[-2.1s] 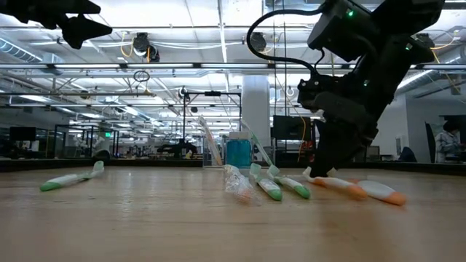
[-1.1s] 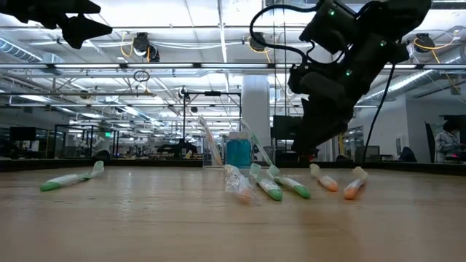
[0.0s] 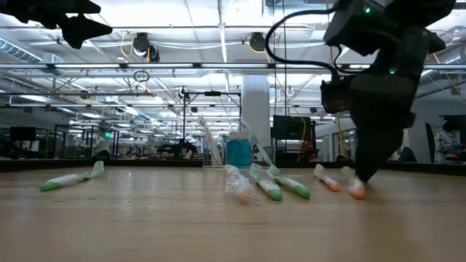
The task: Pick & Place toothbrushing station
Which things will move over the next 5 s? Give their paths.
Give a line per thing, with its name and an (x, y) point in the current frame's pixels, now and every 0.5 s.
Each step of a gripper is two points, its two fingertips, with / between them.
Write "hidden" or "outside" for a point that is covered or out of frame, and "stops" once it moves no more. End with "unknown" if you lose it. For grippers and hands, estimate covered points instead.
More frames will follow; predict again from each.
orange and white toothbrush: (355, 185) (361, 183) (355, 182) (355, 181) (358, 181) (368, 182) (374, 182) (392, 183) (411, 185) (426, 186) (426, 186)
robot's right gripper: (355, 162)/(359, 168) (331, 169)/(337, 171) (345, 176)/(349, 176) (316, 144)/(318, 147) (342, 146)/(343, 156) (370, 169)/(371, 174) (351, 160)/(352, 169) (340, 137)/(339, 155) (409, 120)/(402, 153) (446, 98)/(455, 128) (360, 152)/(372, 164)

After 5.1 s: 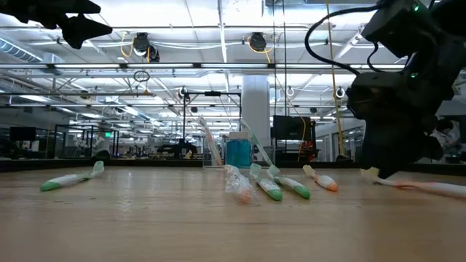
orange and white toothbrush: (426, 186) (419, 186) (417, 186) (426, 181) (392, 127) (330, 98) (316, 87) (302, 71) (291, 58) (292, 52) (292, 53)
robot's left gripper: (114, 32)/(102, 13) (114, 32)/(102, 13) (114, 32)/(102, 13) (114, 32)/(102, 13) (114, 32)/(102, 13) (114, 32)/(102, 13) (114, 32)/(102, 13) (136, 11)/outside (214, 37)/(212, 16) (280, 35)/(282, 10) (288, 35)/(292, 12)
robot's right gripper: (361, 155)/(373, 168) (375, 190)/(387, 198) (394, 204)/(402, 207) (371, 184)/(374, 187) (314, 91)/(315, 95) (289, 56)/(289, 59) (284, 43)/(285, 46) (281, 28)/(281, 31) (274, 12)/(274, 16) (276, 1)/(276, 5) (277, 1)/(276, 5)

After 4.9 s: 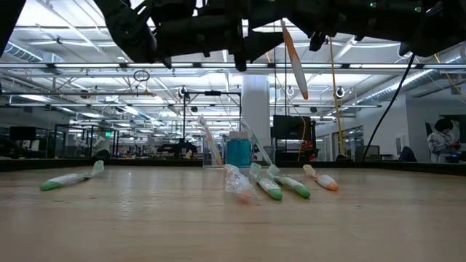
orange and white toothbrush: (292, 52) (292, 53) (293, 53) (261, 58) (213, 75) (210, 110) (210, 127) (210, 135) (209, 137) stops
robot's left gripper: (289, 33)/(292, 9) (288, 30)/(290, 20) (289, 24)/(290, 22) (264, 26)/(264, 25) (209, 55)/(210, 55) (209, 91)/(210, 90) (209, 106)/(209, 106) (208, 113)/(208, 113) (206, 118)/(208, 117) (205, 115)/(207, 113) (209, 67)/(214, 57)
robot's right gripper: (277, 1)/(276, 5) (276, 2)/(276, 6) (276, 1)/(276, 7) (299, 3)/(298, 19) (300, 19)/(301, 32) (298, 23)/(300, 35) stops

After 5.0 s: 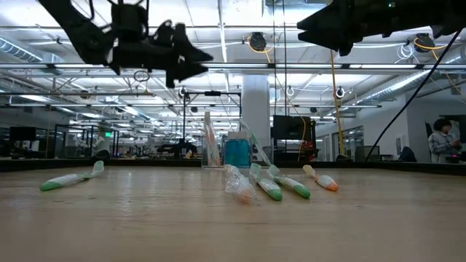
green and white toothbrush: (73, 178) (73, 178) (73, 178) (73, 178) (71, 178) (48, 176) (125, 135) (228, 59) (244, 56) (255, 62) (256, 64)
robot's left gripper: (209, 67)/(214, 57) (175, 92)/(172, 74) (100, 144)/(115, 137) (80, 179)/(99, 179) (80, 181)/(95, 182) (89, 181)/(94, 181) (177, 123)/(180, 121) (256, 10)/(258, 7) (263, 21)/(265, 18) (273, 25)/(275, 22) (273, 26)/(275, 22)
robot's right gripper: (298, 24)/(300, 36) (298, 25)/(300, 36) (298, 25)/(300, 36) (298, 26)/(300, 37) (298, 26)/(300, 37) (298, 25)/(300, 37) (298, 25)/(300, 37) (283, 27)/(284, 41) (265, 22)/(265, 36) (262, 29)/(263, 40) (262, 35)/(262, 37)

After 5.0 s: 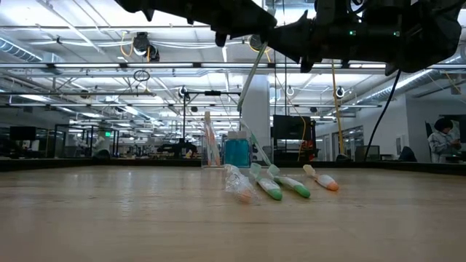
green and white toothbrush: (256, 64) (257, 66) (260, 76) (263, 104) (257, 112) (261, 120) (260, 136) (259, 140) stops
robot's left gripper: (273, 26)/(275, 22) (271, 27)/(273, 24) (243, 2)/outside (218, 52)/(224, 47) (203, 76)/(210, 69) (201, 79)/(208, 73) (200, 81)/(208, 74) (200, 81)/(208, 73) (199, 84)/(207, 75) (199, 84)/(207, 75) (200, 83)/(209, 71)
robot's right gripper: (262, 35)/(262, 37) (262, 37)/(262, 38) (261, 50)/(261, 51) (262, 80)/(262, 80) (256, 84)/(256, 85) (259, 98)/(260, 99) (255, 119)/(256, 120) (254, 120)/(256, 121) (245, 85)/(247, 88) (240, 21)/(236, 29) (282, 10)/(271, 20)

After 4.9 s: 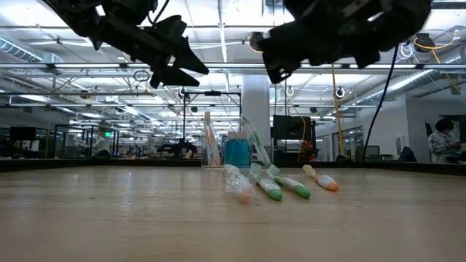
orange and white toothbrush: (322, 180) (322, 180) (322, 180) (323, 180) (323, 181) (324, 181) (330, 178) stops
robot's left gripper: (200, 83)/(209, 72) (203, 94)/(212, 84) (207, 99)/(215, 91) stops
robot's right gripper: (268, 19)/(260, 28) (250, 66)/(250, 74) (287, 131)/(301, 136) (297, 167)/(311, 169) (295, 141)/(302, 148) (320, 140)/(322, 154) (328, 159)/(334, 164) (374, 164)/(374, 169) (361, 152)/(367, 152) (351, 176)/(363, 180) (325, 168)/(336, 173)

